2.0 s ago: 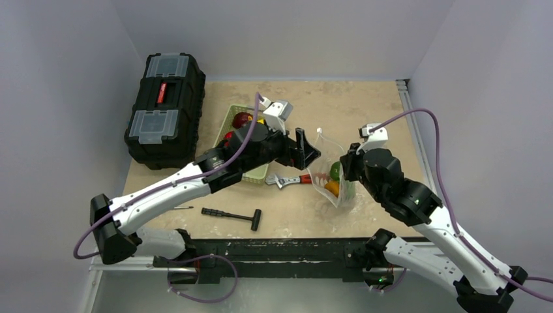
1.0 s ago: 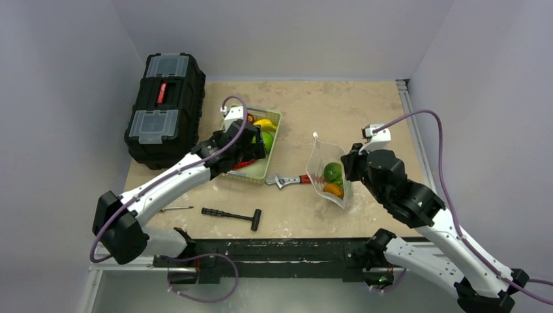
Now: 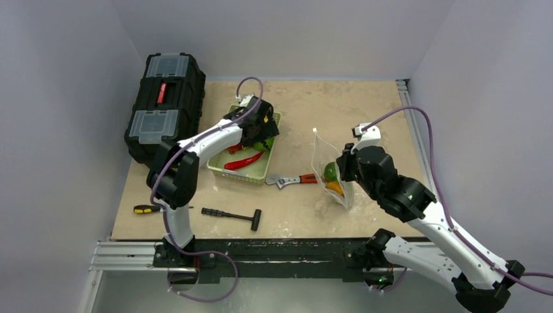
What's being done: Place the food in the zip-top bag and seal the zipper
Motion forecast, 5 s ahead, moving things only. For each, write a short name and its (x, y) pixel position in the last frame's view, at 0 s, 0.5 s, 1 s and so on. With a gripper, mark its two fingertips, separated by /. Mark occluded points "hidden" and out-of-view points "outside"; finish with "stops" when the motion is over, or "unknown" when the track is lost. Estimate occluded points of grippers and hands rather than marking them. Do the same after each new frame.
small striped green watermelon: (263, 142) (264, 139) (263, 137) (262, 137) (258, 139) (272, 148) (298, 158) (323, 157) (318, 161) (322, 176) (322, 174)
dark green avocado: (333, 171) (333, 171) (333, 171) (333, 171) (333, 171) (332, 171) (332, 171) (333, 172) (340, 183) (343, 189) (337, 186)
robot's left gripper: (254, 142)/(274, 134) (256, 143)/(274, 133) (248, 144)/(267, 132) (256, 142)/(272, 130) (252, 143)/(268, 134) (253, 147)/(270, 142) (291, 158)/(305, 167) (314, 155)/(329, 165) (306, 160)/(324, 167) (307, 156)/(330, 164) (287, 144)/(312, 153)

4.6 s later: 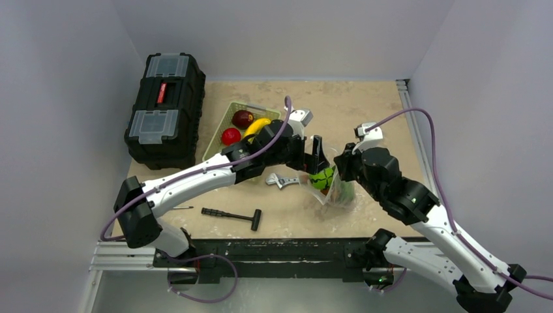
clear zip-top bag: (328, 177) (326, 175) (329, 173) (340, 175) (336, 176) (334, 177) stops
small striped green watermelon: (322, 177) (322, 174) (328, 172) (343, 173) (339, 176) (334, 178) stops
bright red tomato: (231, 137) hidden hidden hidden hidden (232, 140) (229, 139) (231, 142) (274, 142) (316, 160) (329, 182)
orange food piece: (328, 191) (327, 191) (332, 191) (344, 192) (342, 195) stops
robot's left gripper: (305, 155)/(328, 164) (282, 144)/(307, 153) (244, 147)/(270, 145) (226, 146)/(249, 136) (226, 143)/(245, 129) (224, 144)/(241, 129) (225, 146)/(238, 134) (224, 149)/(240, 138) (270, 145)/(285, 144) (325, 171)/(335, 183) (328, 171)/(343, 185)
robot's right gripper: (335, 158)/(337, 158) (336, 156)/(337, 156) (344, 155)/(345, 155) (359, 155)/(361, 155) (353, 159)/(354, 159) (352, 159)/(354, 159) (351, 159)/(353, 159) stops

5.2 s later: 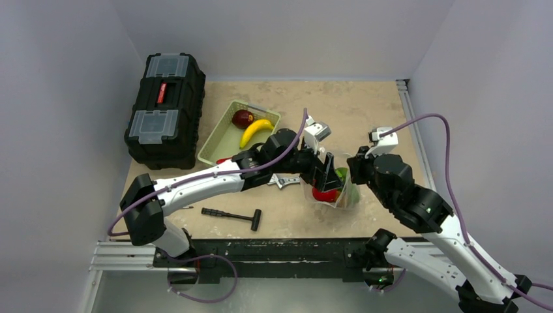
dark red apple: (244, 118) (244, 118) (244, 118) hidden (244, 118) (244, 118) (243, 120) (242, 123) (262, 125) (304, 157) (331, 175)
robot's left gripper: (327, 170)/(343, 185) (307, 156)/(326, 172) (242, 149)/(268, 142) (232, 139)/(256, 131) (237, 132)/(253, 113) (237, 134)/(246, 113) (240, 129)/(247, 111) (235, 134)/(243, 119) (259, 130)/(273, 121) (311, 168)/(320, 183) (326, 176)/(335, 191)

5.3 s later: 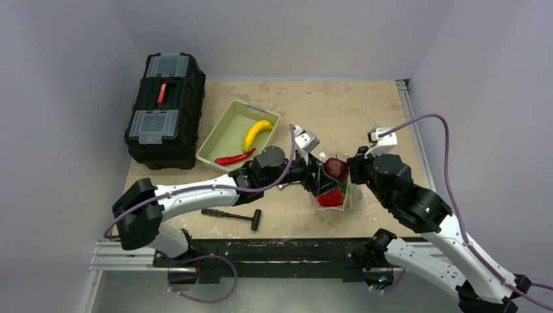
dark red apple: (335, 169) (334, 179) (337, 182) (341, 183) stops
robot's left gripper: (329, 168)/(340, 182) (328, 164)/(345, 181) (325, 165)/(342, 182) (321, 177)/(330, 188) (333, 185)/(343, 196) (293, 160)/(313, 174) (227, 149)/(254, 144) (225, 144)/(249, 139) (235, 153)/(246, 133) (235, 168)/(237, 148) (232, 168)/(233, 159)

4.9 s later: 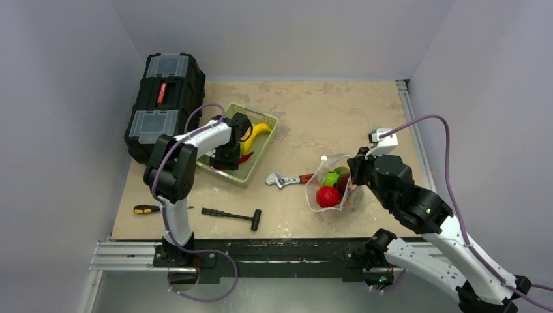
red chili pepper: (234, 160) (233, 152) (255, 145) (304, 171) (326, 196) (333, 182) (337, 171) stops
robot's left gripper: (232, 169)/(233, 158) (233, 156)/(234, 150) (258, 144)/(262, 139) (307, 178)/(311, 179) (330, 196)/(333, 197) (329, 182)/(339, 183) (319, 176)/(331, 179) (271, 159)/(287, 161) (235, 135)/(256, 135) (238, 142)/(253, 144) (240, 144)/(246, 145)

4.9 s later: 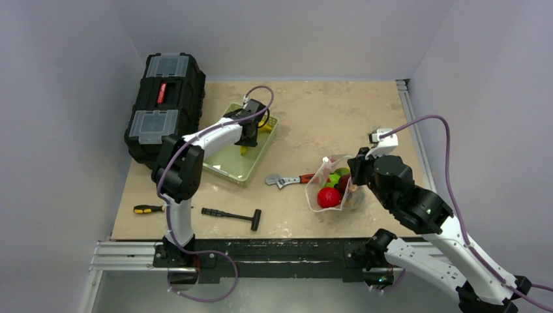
clear zip-top bag: (334, 184) (334, 184) (334, 182) (332, 180) (331, 178) (328, 176) (320, 176) (321, 178) (324, 182) stops
bright red tomato: (328, 198) (328, 198) (327, 196) (322, 191) (318, 186) (317, 184) (313, 184) (313, 188) (315, 193) (318, 198) (320, 199)
dark red apple: (345, 184) (345, 184) (344, 183) (342, 182) (341, 182) hidden (330, 182) (332, 182) (334, 183) stops
yellow banana: (253, 135) (245, 119) (281, 143) (303, 160) (310, 173) (315, 176) (315, 172) (317, 172) (321, 174) (324, 176) (325, 176)
robot's left gripper: (242, 144)/(248, 144) (233, 134)/(240, 134) (260, 155)/(267, 159) (280, 175)/(286, 180) (287, 181)/(294, 185) (298, 181)/(306, 184) (300, 179)/(308, 181) (291, 178)/(310, 184) (274, 179)/(292, 184) (293, 192)/(308, 195) (305, 187)/(305, 187)
robot's right gripper: (348, 159)/(350, 159) (348, 159)/(350, 159) (346, 159)/(348, 159) (344, 155)/(345, 155) (342, 154)/(344, 154) (338, 152)/(339, 152) (332, 155)/(333, 155) (333, 156)/(334, 156) (336, 158)/(337, 157) (339, 159)/(340, 159) (339, 161)/(341, 161)

